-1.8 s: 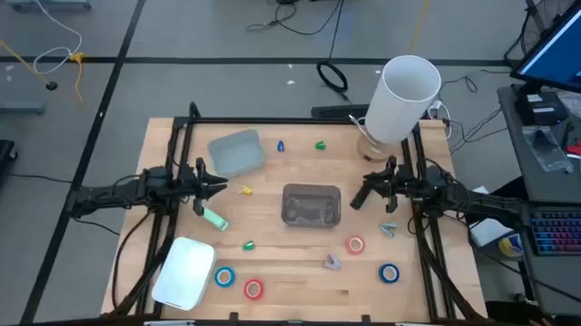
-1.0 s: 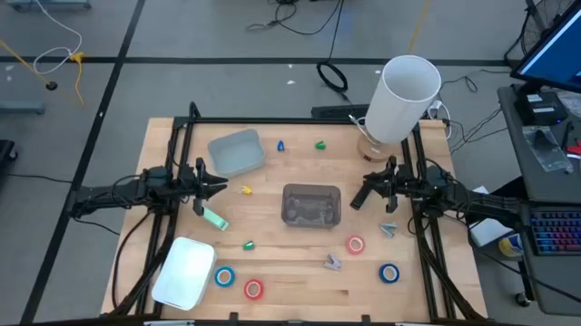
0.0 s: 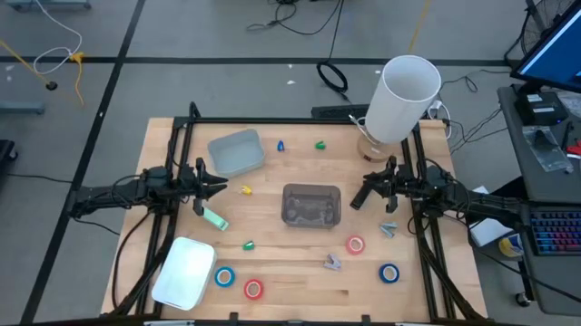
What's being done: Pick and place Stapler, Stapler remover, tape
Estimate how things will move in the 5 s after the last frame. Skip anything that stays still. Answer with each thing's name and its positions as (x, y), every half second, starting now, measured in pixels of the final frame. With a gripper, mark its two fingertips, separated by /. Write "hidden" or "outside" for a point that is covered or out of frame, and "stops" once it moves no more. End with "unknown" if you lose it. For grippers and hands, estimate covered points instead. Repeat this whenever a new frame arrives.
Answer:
robot's right gripper: (362, 183)/(362, 179) (362, 182)/(362, 178) (362, 183)/(362, 180) (361, 183)/(361, 180) (361, 181)/(362, 178) (361, 182)/(361, 179) (367, 176)/(368, 175) (369, 186)/(369, 186) (367, 200)/(367, 200) (372, 195)/(373, 195) (371, 192)/(380, 195)

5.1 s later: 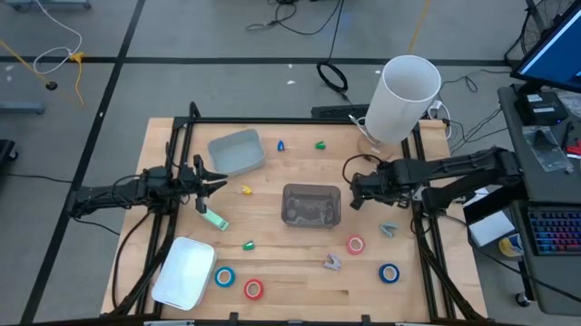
black stapler: (363, 194) (363, 194) (363, 194) (363, 195) (360, 196) (355, 194) (345, 180) (327, 170) (314, 166) (308, 164) (305, 162)
robot's left gripper: (228, 178)/(228, 183) (228, 178)/(228, 183) (228, 177)/(228, 182) (227, 176)/(228, 180) (225, 173)/(225, 177) (222, 170)/(222, 174) (222, 167)/(221, 170) (221, 164)/(220, 166) (219, 156)/(219, 159) (252, 157)/(253, 161) (275, 152)/(276, 157)
robot's right gripper: (370, 192)/(380, 196) (360, 191)/(372, 198) (359, 188)/(370, 195) (360, 192)/(366, 196) (357, 197)/(363, 200) (351, 197)/(356, 200) (347, 184)/(352, 183) (328, 181)/(333, 177) (319, 178)/(323, 172) (315, 176)/(319, 170) (312, 174)/(315, 168)

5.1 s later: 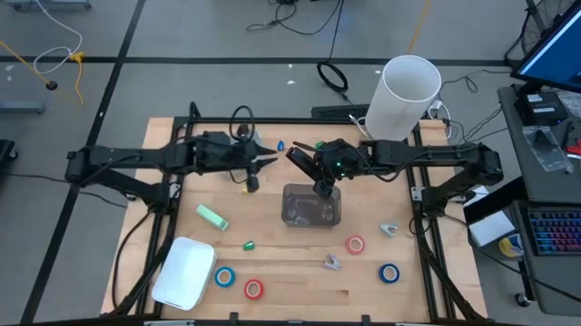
black stapler: (304, 162) (309, 158) (307, 163) (305, 168) (299, 173) (292, 175) (290, 177) (291, 181) (291, 184) (290, 181) (264, 160)
robot's left gripper: (278, 151)/(279, 157) (288, 145)/(290, 161) (297, 150)/(297, 166) (298, 155)/(297, 171) (296, 160)/(294, 175) (292, 160)/(290, 175) (291, 161)/(289, 176) (291, 170)/(290, 181) (289, 173)/(288, 182) (280, 170)/(279, 179) (245, 151)/(247, 159)
robot's right gripper: (312, 173)/(316, 167) (315, 168)/(319, 162) (311, 174)/(315, 168) (309, 179)/(312, 172) (305, 190)/(308, 183) (299, 187)/(303, 181) (297, 188)/(300, 182) (295, 190)/(298, 183) (293, 194)/(296, 185) (298, 196)/(302, 182) (324, 198)/(328, 185)

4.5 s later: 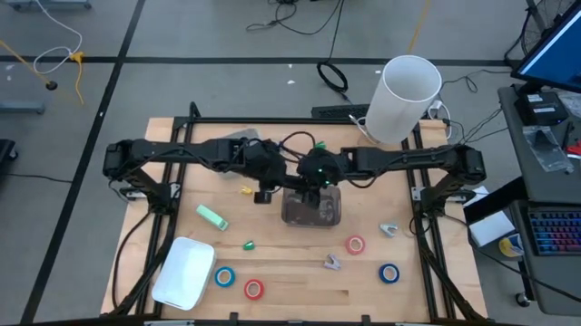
black stapler: (290, 181) (264, 160) (239, 138) (231, 139) (227, 145) (226, 143) (225, 142) (224, 142) (220, 145) stops
translucent grey-blue container: (236, 153) (230, 151) (224, 150) stops
robot's left gripper: (280, 170)/(279, 179) (245, 151)/(247, 159) (233, 134)/(236, 141) (220, 139)/(224, 146) (222, 144)/(225, 150) (219, 138)/(223, 144) (218, 137)/(221, 144) (219, 137)/(222, 143) (217, 135)/(221, 144) (215, 128)/(219, 134) (209, 167)/(209, 174)
robot's right gripper: (298, 196)/(302, 182) (324, 198)/(328, 185) (327, 195)/(332, 182) (327, 195)/(332, 181) (327, 194)/(332, 181) (327, 194)/(332, 182) (327, 194)/(332, 182) (327, 194)/(332, 182) (327, 194)/(332, 182) (327, 194)/(332, 182) (333, 196)/(337, 182)

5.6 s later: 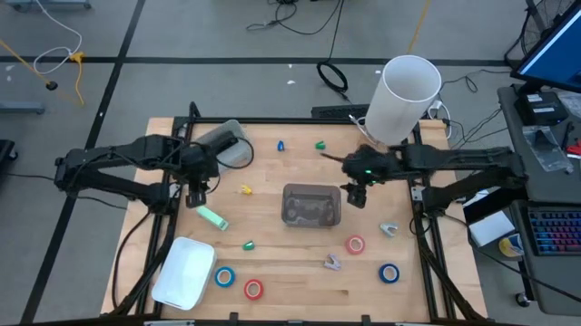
mint green stapler: (212, 217) (212, 217) (212, 217) (212, 217) (212, 217) (213, 217) (210, 216) (214, 199) (229, 163) (227, 141) (225, 143)
robot's left gripper: (209, 180)/(210, 188) (214, 186)/(214, 194) (213, 195)/(212, 202) (214, 207)/(211, 214) (214, 209)/(209, 221) (213, 211)/(207, 223) (211, 214)/(208, 220) (208, 199)/(206, 206) (232, 154)/(234, 160) (227, 136)/(230, 142) (223, 141)/(226, 146)
robot's right gripper: (341, 186)/(346, 172) (357, 186)/(361, 174) (364, 192)/(365, 180) stops

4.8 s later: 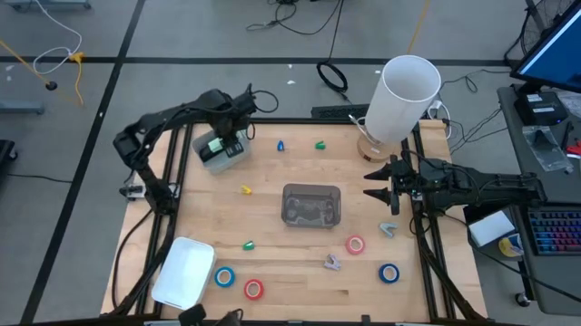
robot's left gripper: (224, 139)/(226, 144) (223, 145)/(226, 150) (224, 147)/(226, 152) (225, 147)/(227, 153) (224, 147)/(227, 152) (223, 144)/(226, 150) (226, 149)/(229, 155) (228, 151)/(230, 157) (224, 148)/(227, 156) (228, 144)/(232, 151) (270, 144)/(275, 151)

